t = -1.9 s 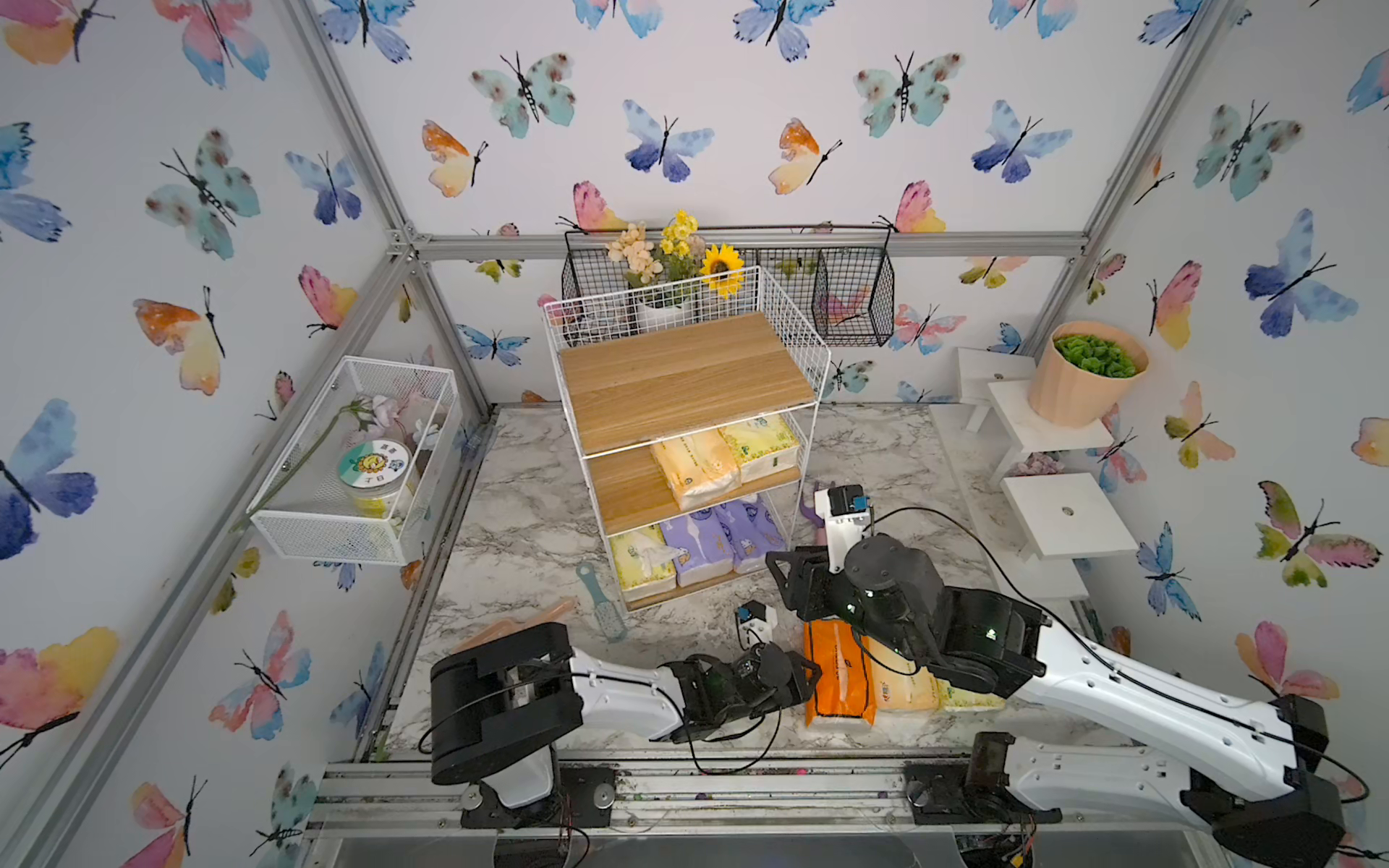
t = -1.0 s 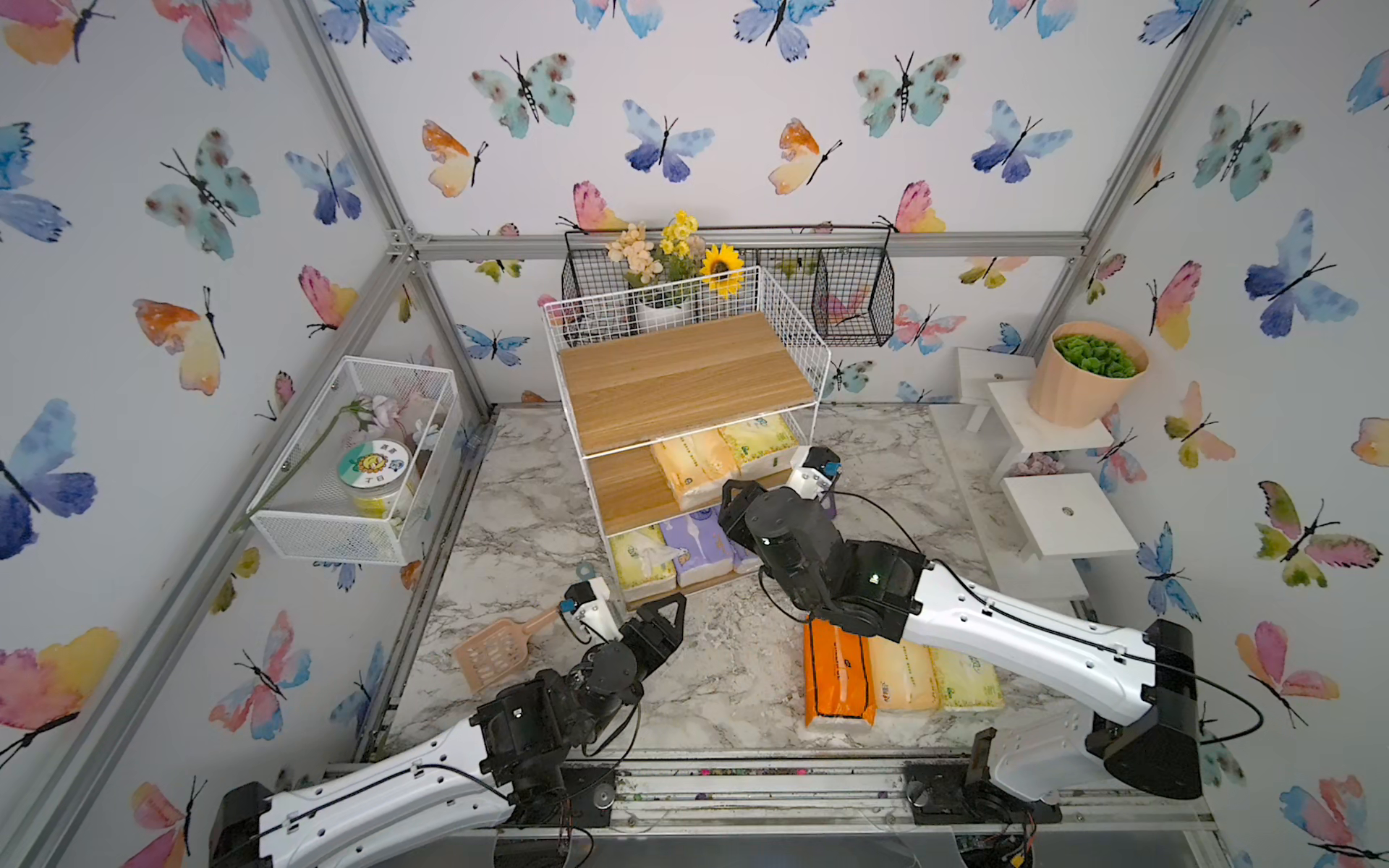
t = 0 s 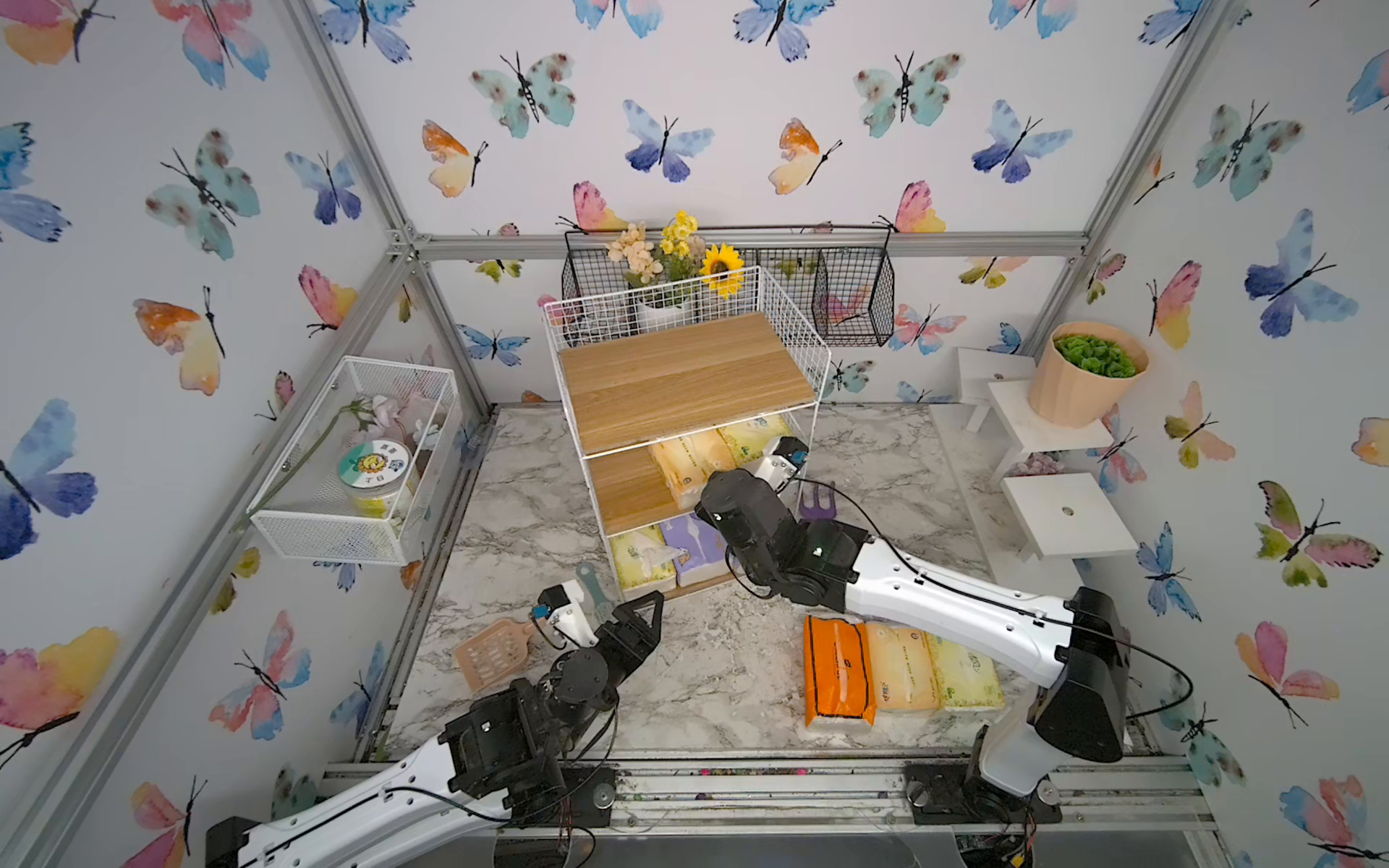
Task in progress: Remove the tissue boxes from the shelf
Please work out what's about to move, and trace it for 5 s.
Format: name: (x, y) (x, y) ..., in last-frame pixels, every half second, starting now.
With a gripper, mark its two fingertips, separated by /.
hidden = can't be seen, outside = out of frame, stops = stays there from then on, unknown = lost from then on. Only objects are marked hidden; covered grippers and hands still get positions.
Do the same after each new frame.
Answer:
pale orange tissue pack: (697, 467) (694, 472) (700, 484) (706, 499) (711, 509) (704, 539) (712, 610) (742, 675) (772, 680) (797, 675) (791, 673)
robot's left gripper: (640, 616)/(661, 596) (639, 602)/(657, 575) (668, 561)/(683, 530) (693, 529)/(702, 506) (700, 523)/(704, 513) (691, 542)/(696, 537) (695, 621)/(702, 619) (727, 678)/(735, 677) (757, 673)/(765, 672) (782, 675)/(795, 673) (758, 670)/(801, 655)
robot's right gripper: (710, 472)/(720, 481) (725, 477)/(725, 478) (734, 496)/(734, 496) (746, 518)/(746, 518) (740, 523)/(753, 527) (752, 529)/(776, 526) (766, 529)/(791, 523) (762, 532)/(788, 526) (763, 534)/(789, 528) (764, 537)/(790, 532) (772, 538)/(799, 535)

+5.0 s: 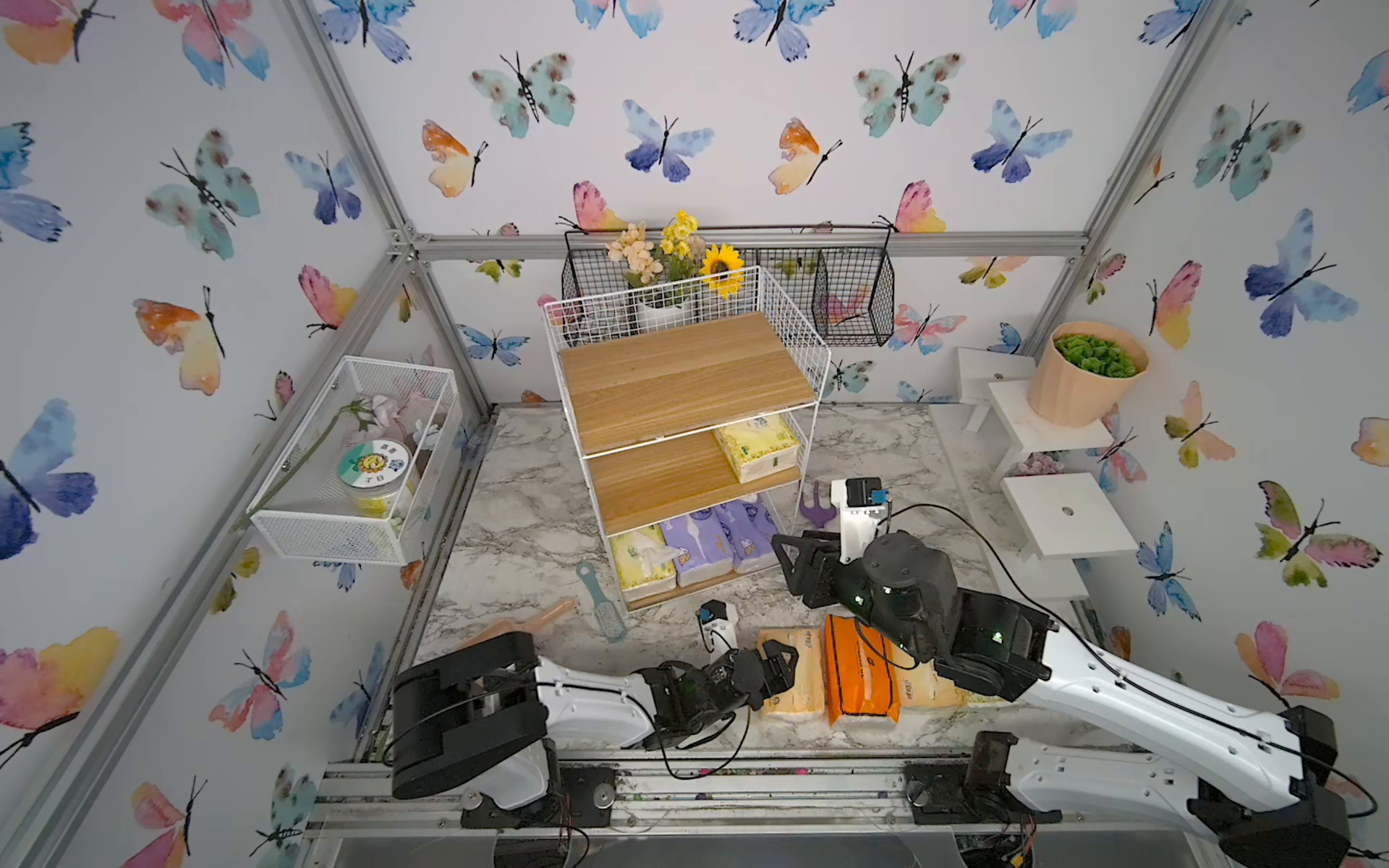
robot's left gripper: (754, 669)/(797, 654) (730, 674)/(763, 661) (773, 686)/(791, 680) (736, 658)/(763, 641) (689, 635)/(713, 614) (669, 628)/(692, 607) (664, 633)/(688, 612) (663, 633)/(686, 612) (660, 622)/(682, 601) (677, 566)/(696, 543) (681, 561)/(700, 538)
robot's right gripper: (772, 538)/(799, 535) (764, 534)/(792, 533) (771, 531)/(799, 531) (757, 514)/(785, 518) (762, 450)/(785, 472) (764, 446)/(784, 471) (770, 435)/(784, 453) (776, 441)/(778, 444) (778, 449)/(778, 449) (777, 451)/(792, 474) (748, 443)/(774, 475)

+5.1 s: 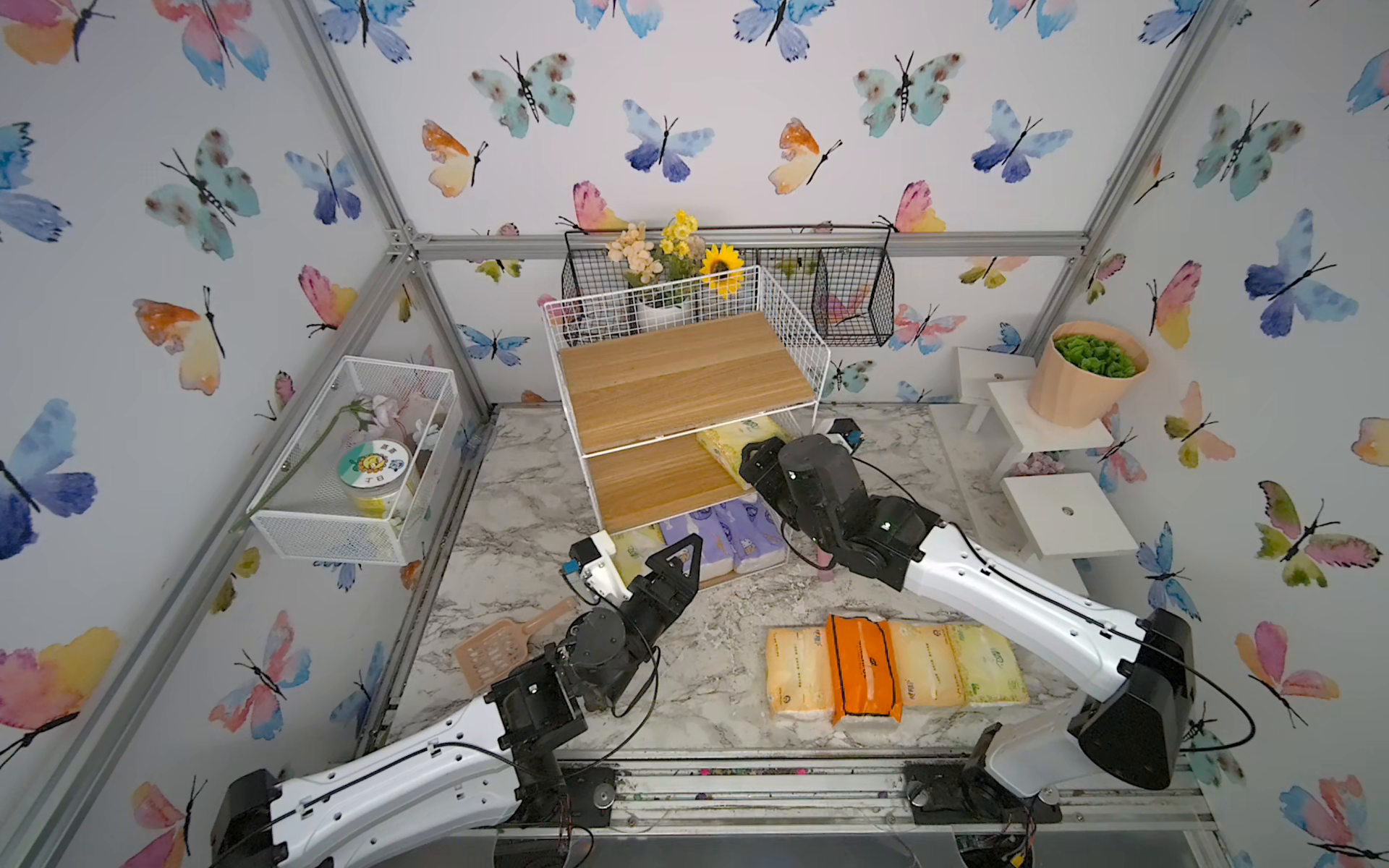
yellow floral tissue pack: (744, 449) (734, 450) (730, 462) (728, 478) (730, 492) (736, 500) (745, 520) (733, 595) (710, 684) stops
robot's left gripper: (679, 560)/(698, 537) (675, 558)/(692, 535) (681, 556)/(698, 533) (722, 542)/(735, 509) (729, 527)/(738, 492) (736, 512)/(740, 493) (745, 525)/(753, 511) (720, 604)/(736, 600) (694, 695)/(714, 696) (711, 687)/(746, 694) (674, 680)/(720, 677)
robot's right gripper: (747, 443)/(772, 474) (756, 454)/(760, 459) (765, 464)/(765, 464) (767, 482)/(767, 482) (772, 491)/(772, 491) (776, 502)/(777, 503) (801, 498)/(823, 512) (811, 497)/(836, 500) (805, 498)/(831, 500) (796, 505)/(822, 506) (783, 523)/(809, 523)

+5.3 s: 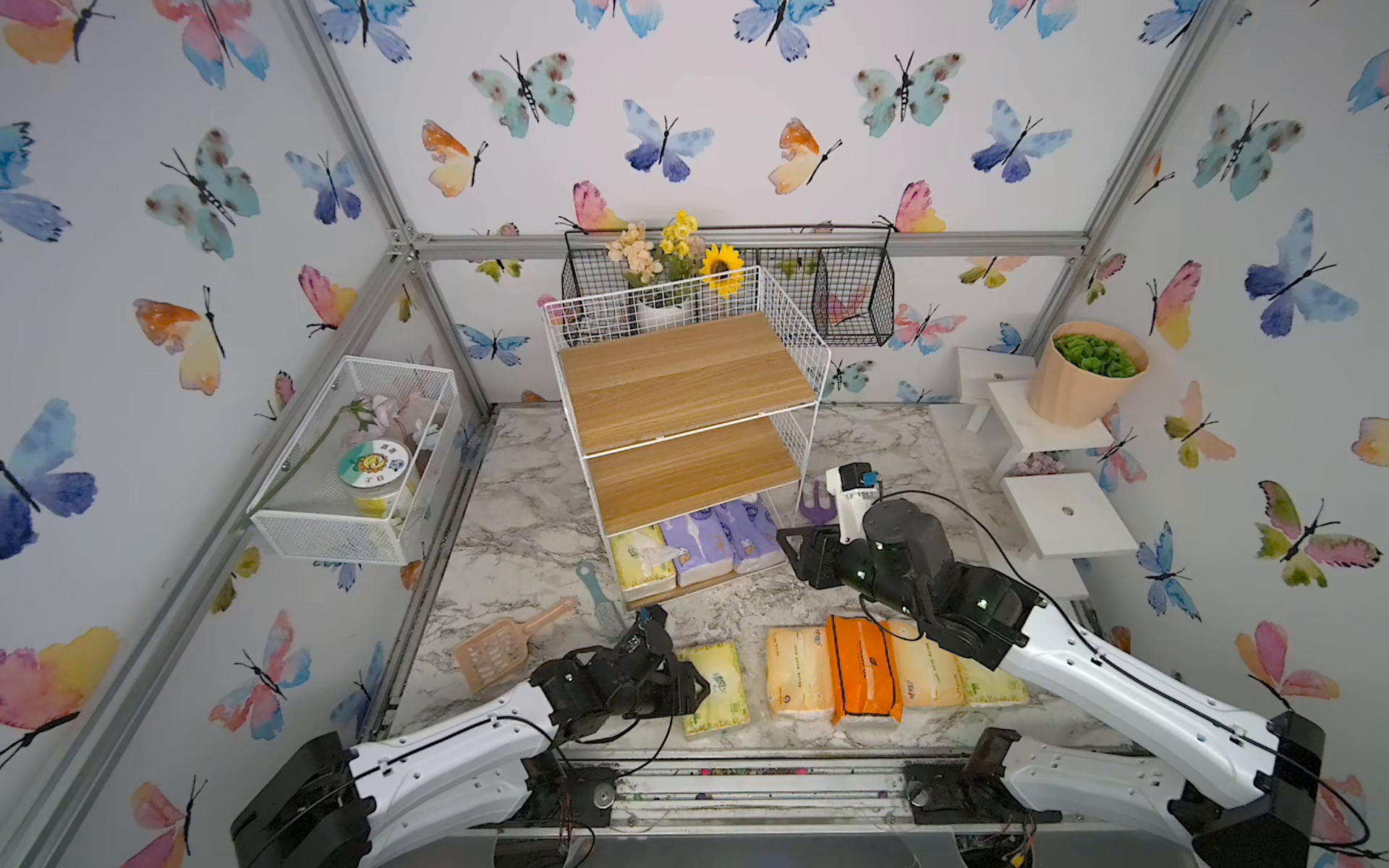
pale orange tissue pack: (799, 671) (814, 671) (836, 671) (853, 671) stops
yellow floral tissue pack: (714, 686) (743, 682) (770, 681) (792, 679) stops
purple tissue pack: (749, 529) (749, 529) (749, 529) (749, 529) (749, 529) (749, 529) (749, 530) (751, 532) (764, 549) (776, 561) (790, 573)
bright orange tissue pack: (864, 668) (879, 669) (899, 670) (916, 671) stops
pale orange tissue pack: (925, 664) (940, 664) (960, 664) (977, 664) stops
yellow-green tissue pack: (987, 664) (1002, 663) (1023, 661) (1040, 660) stops
robot's left gripper: (682, 694)/(710, 690) (715, 681)/(730, 679) (755, 679)/(770, 677) (729, 664)/(759, 652) (664, 634)/(687, 615) (653, 637)/(674, 616) (641, 638)/(659, 616) (656, 624)/(681, 593) (692, 610)/(715, 575) (735, 599)/(748, 556) (768, 598)/(771, 554)
robot's right gripper: (777, 531)/(800, 530) (774, 542)/(796, 541) (777, 545)/(799, 544) (779, 565)/(801, 570) (756, 571)/(774, 586) (742, 555)/(756, 570) (752, 555)/(753, 557) (756, 548)/(756, 548) (774, 561)/(774, 561) (788, 572)/(788, 572) (799, 581)/(799, 581)

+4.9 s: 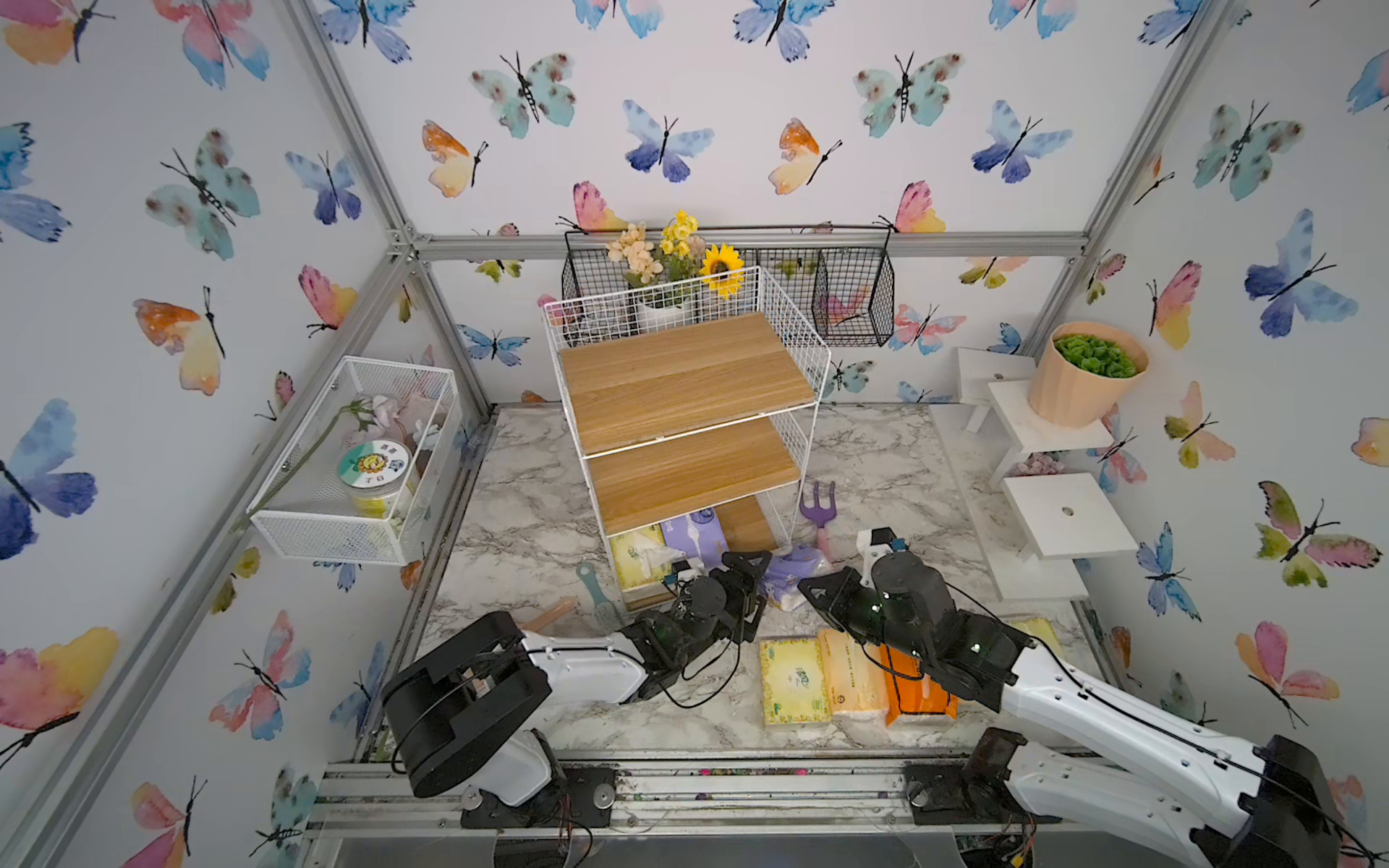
purple tissue pack: (790, 573) (792, 575) (775, 575) (741, 607) (700, 664) (715, 675) (715, 678) (712, 677) (732, 677) stops
robot's left gripper: (765, 597)/(769, 553) (780, 591)/(777, 557) (775, 578)/(775, 570) (720, 591)/(724, 585) (684, 666)/(692, 664) (707, 669)/(715, 668) (664, 659)/(710, 648) (668, 687)/(692, 683) (707, 686)/(725, 681) (677, 676)/(706, 653) (627, 658)/(652, 629)
robot's right gripper: (798, 581)/(798, 581) (801, 584)/(801, 584) (797, 581)/(813, 594) (820, 560)/(843, 568) (808, 560)/(833, 566) (806, 558)/(831, 564) (805, 558)/(830, 565) (799, 560)/(823, 566) (769, 567)/(787, 572) (751, 572)/(766, 579) (727, 577)/(742, 586)

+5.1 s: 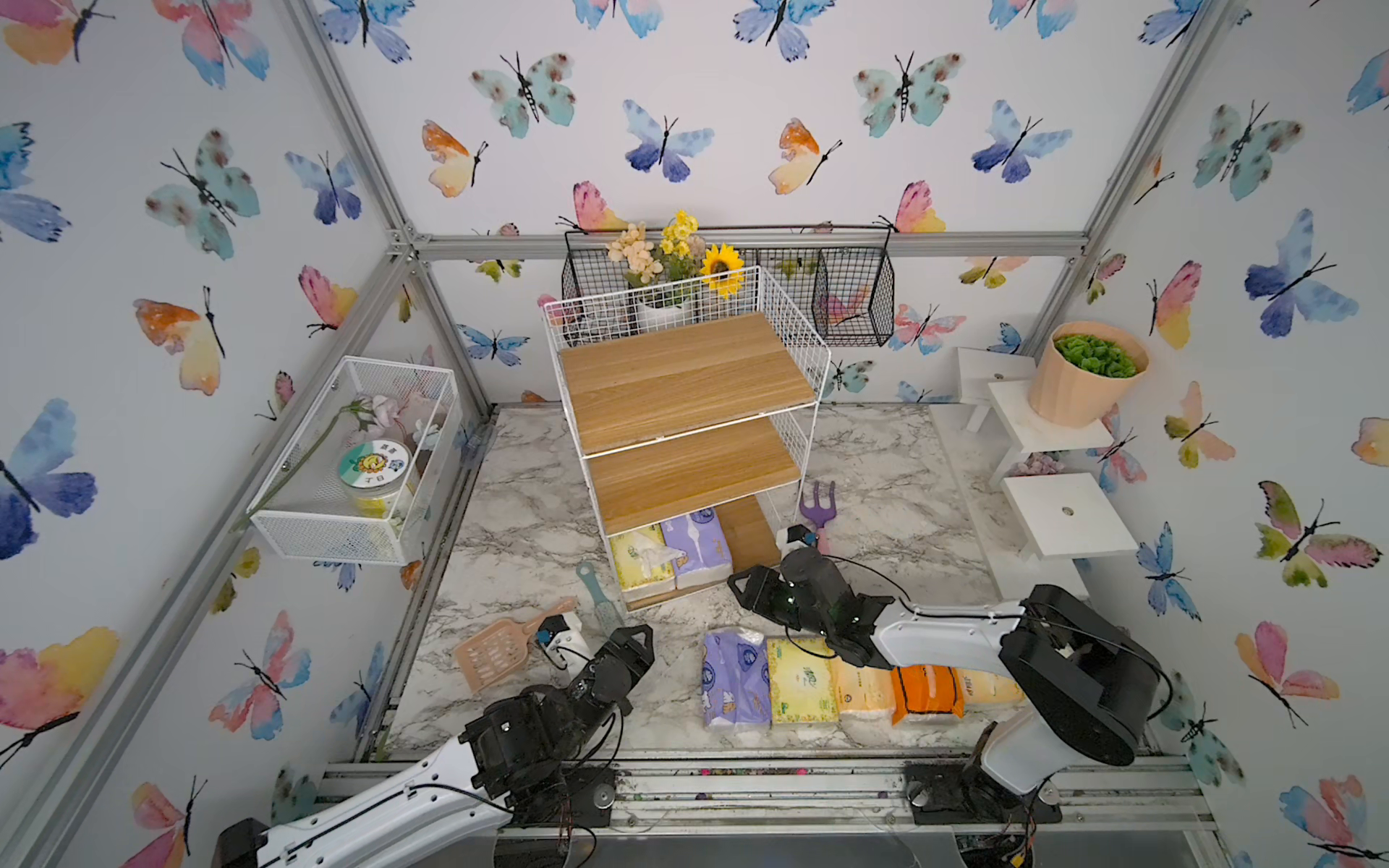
purple tissue pack: (697, 545) (697, 545) (697, 545) (702, 550) (706, 555) stops
robot's left gripper: (624, 658)/(649, 630) (607, 666)/(628, 634) (603, 670)/(624, 637) (634, 647)/(654, 611) (668, 627)/(679, 584) (693, 622)/(696, 582) (704, 602)/(703, 567) (705, 592)/(705, 575) (703, 578)/(704, 564) (701, 586)/(703, 575) (696, 594)/(697, 585)
robot's right gripper: (725, 574)/(740, 583) (721, 551)/(735, 560) (721, 554)/(722, 555) (726, 550)/(726, 550) (736, 563)/(736, 563) (736, 569)/(736, 569) (739, 574)/(739, 574) (737, 570)/(740, 573) (749, 546)/(772, 569) (741, 548)/(754, 564) (734, 553)/(740, 561)

